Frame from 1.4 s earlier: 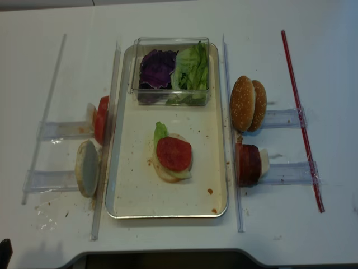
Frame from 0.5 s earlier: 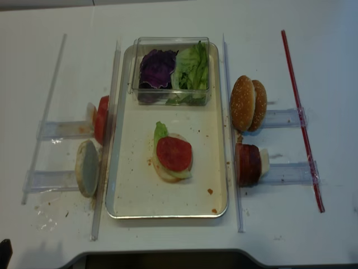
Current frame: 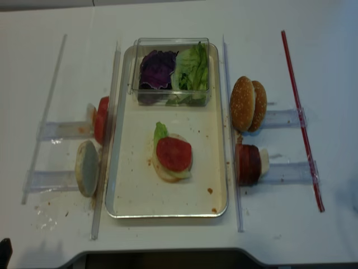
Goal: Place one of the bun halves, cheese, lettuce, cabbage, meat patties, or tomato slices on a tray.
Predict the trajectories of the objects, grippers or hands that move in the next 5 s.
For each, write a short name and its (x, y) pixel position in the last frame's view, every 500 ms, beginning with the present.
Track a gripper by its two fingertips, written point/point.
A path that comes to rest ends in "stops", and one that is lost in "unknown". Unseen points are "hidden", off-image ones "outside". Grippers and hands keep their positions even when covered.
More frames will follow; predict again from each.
right gripper: outside outside outside (228, 151)/(266, 154) (221, 155)/(258, 158) (214, 160)/(250, 163) (210, 164)/(244, 167) (221, 166)/(244, 167) (233, 167)/(244, 168) (235, 168)/(242, 169) (236, 170)/(241, 170)

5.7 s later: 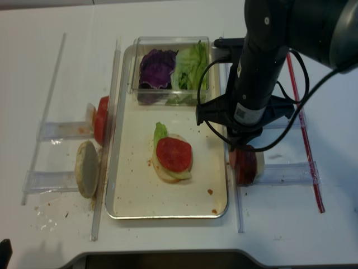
round pink meat slice: (233, 154) (220, 141) (190, 134) (160, 140) (161, 138) (165, 148) (169, 147) (171, 147) stops
right gripper: (231, 152)/(236, 152) (218, 146)/(223, 145) (188, 139)/(193, 139) (159, 144)/(165, 144) (161, 140)/(166, 141) (166, 150)/(170, 150) (171, 150)/(174, 151) (172, 150)/(180, 151) (169, 148)/(185, 151) (169, 139)/(188, 143) (180, 127)/(199, 129)

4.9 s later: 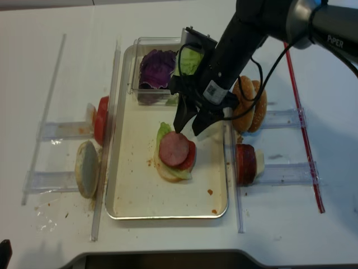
right gripper: (177, 133)/(196, 136) (187, 110)/(207, 109) (205, 86)/(227, 84) (249, 52)/(273, 51) (307, 48)/(333, 48) (315, 57)/(342, 56) outside outside outside outside outside

